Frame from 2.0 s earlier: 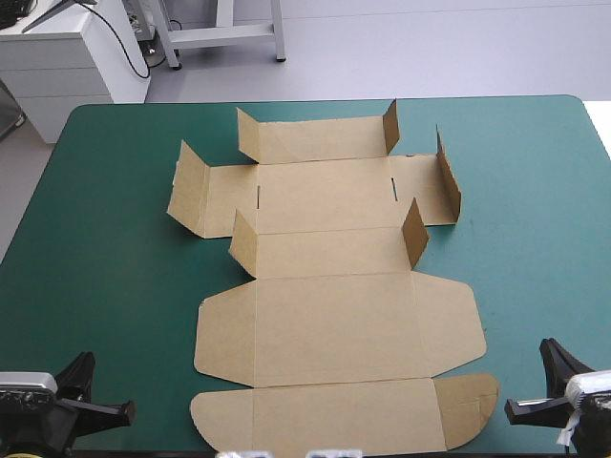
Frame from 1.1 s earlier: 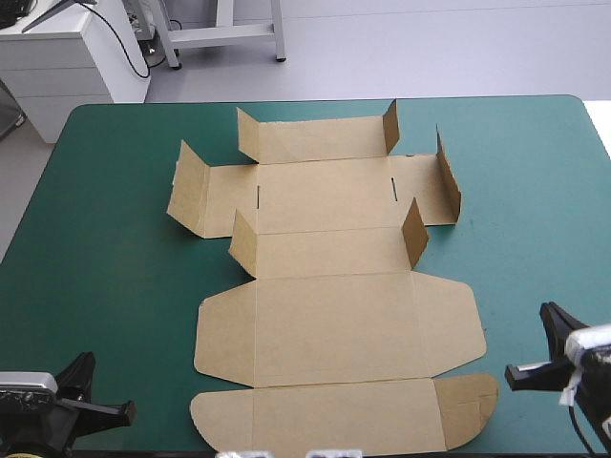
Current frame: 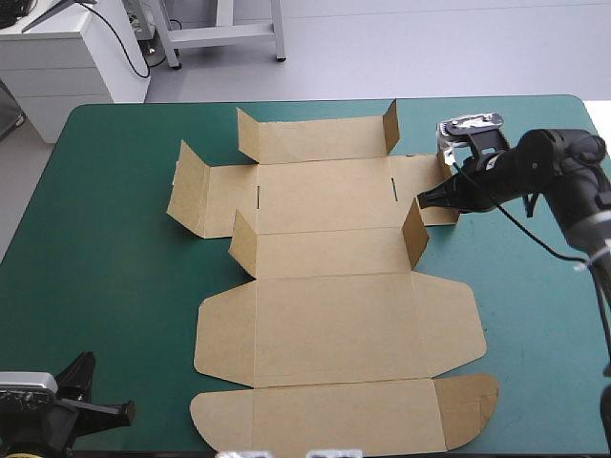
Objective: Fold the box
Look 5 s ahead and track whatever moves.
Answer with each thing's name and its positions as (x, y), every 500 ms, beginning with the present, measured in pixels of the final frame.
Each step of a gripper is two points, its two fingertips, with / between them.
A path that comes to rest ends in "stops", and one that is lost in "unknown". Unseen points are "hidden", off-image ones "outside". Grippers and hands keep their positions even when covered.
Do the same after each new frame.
brown cardboard box: (334, 286) (334, 286) (334, 286) (338, 287) (343, 289) (349, 290) (339, 304) (332, 304) (329, 305) (330, 308) (331, 310)
right gripper: (440, 194)/(473, 191) (417, 201)/(452, 197) (405, 217)/(443, 212) (400, 220)/(432, 215) (399, 214)/(417, 209) (397, 208)/(403, 203) (348, 212)/(350, 206) (332, 210)/(332, 204) (332, 202)/(333, 193) (344, 182)/(345, 160) (369, 154)/(382, 131)

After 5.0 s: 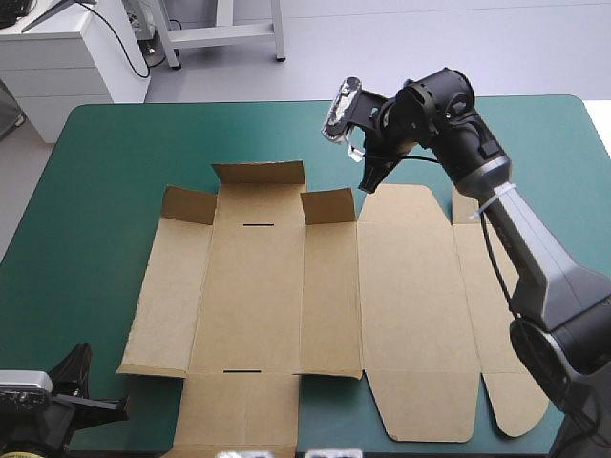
brown cardboard box: (331, 310) (331, 310) (331, 310) (331, 310) (331, 310) (331, 310) (332, 310) (332, 310) (329, 311) (325, 307) (295, 298)
left gripper: (80, 345)/(89, 345) (76, 312)/(85, 312) (85, 284)/(93, 286) (127, 285)/(128, 290) (141, 289)/(139, 296) (145, 280)/(134, 296) (180, 281)/(153, 305) (191, 293)/(172, 307) (188, 276)/(183, 279) (228, 218)/(224, 214) (258, 198)/(256, 192)
right gripper: (368, 153)/(380, 129) (433, 217)/(453, 197) (479, 261)/(505, 246) (483, 273)/(512, 260) (479, 277)/(510, 264) stops

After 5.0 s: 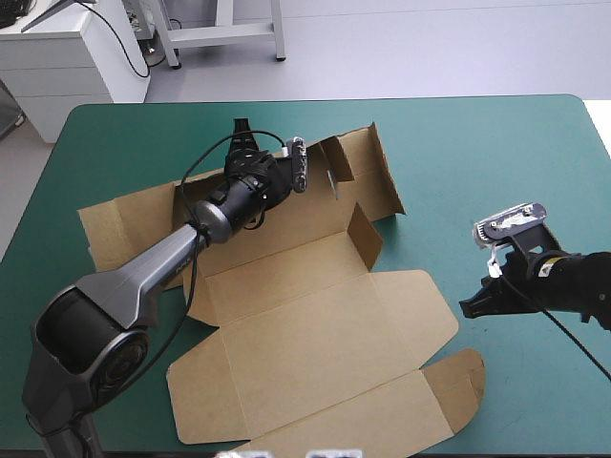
brown cardboard box: (293, 298) (309, 304) (324, 310) (327, 315) stops
left gripper: (256, 198)/(254, 192) (278, 203)/(277, 196) (299, 208)/(299, 201) (306, 220)/(306, 212) stops
right gripper: (482, 281)/(513, 268) (482, 279)/(513, 266) (482, 275)/(513, 262) (481, 218)/(510, 209) (475, 189)/(499, 183) (461, 196)/(477, 194) (452, 215)/(462, 213) (446, 243)/(453, 239) (431, 256)/(446, 248) (408, 255)/(440, 242) (386, 254)/(435, 235)

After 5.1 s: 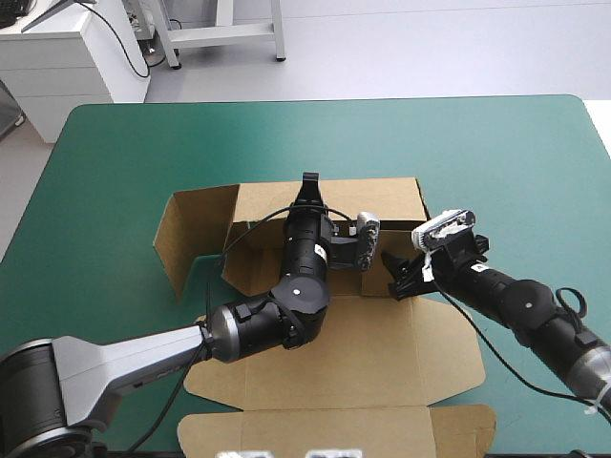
brown cardboard box: (325, 318) (325, 318) (330, 317) (340, 315) (355, 309) (347, 303) (347, 301) (345, 299) (356, 304) (357, 309) (355, 311)
left gripper: (306, 224)/(306, 217) (307, 224)/(307, 217) (307, 225)/(307, 216) (314, 242)/(314, 203) (330, 271)/(330, 237) (322, 266)/(324, 248) (298, 214)/(303, 205) (165, 174)/(169, 168) (127, 191)/(128, 185) (126, 198)/(126, 192) (126, 198)/(126, 192)
right gripper: (383, 254)/(434, 235) (396, 234)/(431, 224) (412, 230)/(426, 224) (409, 217)/(417, 214) (402, 195)/(411, 191) (401, 187)/(410, 185) (403, 186)/(411, 183) (405, 185)/(414, 182) (421, 193)/(430, 191) (425, 204)/(435, 202) (418, 205)/(435, 203)

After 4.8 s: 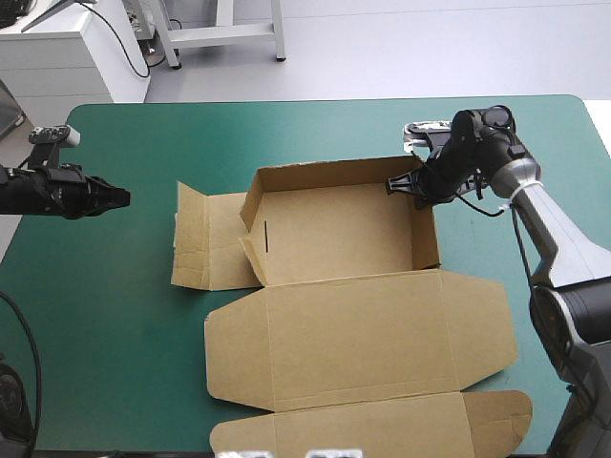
brown cardboard box: (355, 310) (355, 312) (355, 314) (355, 314) (357, 314) (367, 313) (375, 307) (371, 275) (374, 264) (372, 250) (370, 237)
left gripper: (126, 198)/(126, 192) (126, 198)/(126, 192) (126, 198)/(126, 192) (126, 198)/(126, 192) (126, 199)/(126, 192) (124, 200)/(124, 194) (123, 201)/(123, 196) (121, 201)/(121, 194) (131, 207)/(132, 201) (167, 204)/(168, 198) (225, 191)/(226, 184)
right gripper: (418, 206)/(428, 204) (418, 203)/(447, 201) (417, 205)/(461, 203) (411, 225)/(454, 224) (409, 234)/(446, 232) (416, 229)/(438, 226) (424, 217)/(434, 213) (456, 172)/(465, 169) (476, 162)/(486, 159) (475, 151)/(486, 148) (459, 139)/(469, 136)

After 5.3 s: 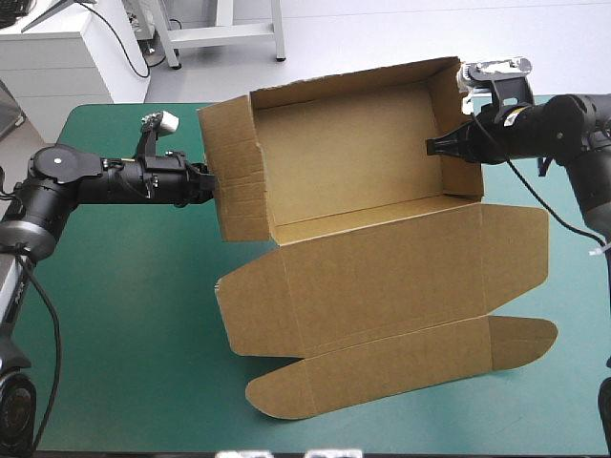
brown cardboard box: (377, 237) (385, 237) (392, 239) (393, 238) (391, 235) (386, 234) (376, 237) (386, 233) (386, 239) (361, 271) (351, 314)
left gripper: (251, 188)/(251, 182) (250, 175)/(248, 174) (254, 167)/(249, 175) (268, 164)/(253, 176) (290, 165)/(260, 176) (294, 167)/(261, 175) (281, 163)/(258, 173) (276, 162)/(258, 171) (270, 165)/(259, 171) (263, 187)/(255, 189) (263, 232)/(255, 232)
right gripper: (456, 139)/(467, 136) (460, 140)/(470, 137) (464, 140)/(475, 137) (464, 139)/(475, 136) (462, 136)/(473, 133) (457, 135)/(467, 133) (440, 136)/(450, 133) (437, 128)/(448, 125) (437, 132)/(448, 129) (427, 172)/(438, 171) (418, 229)/(428, 227)

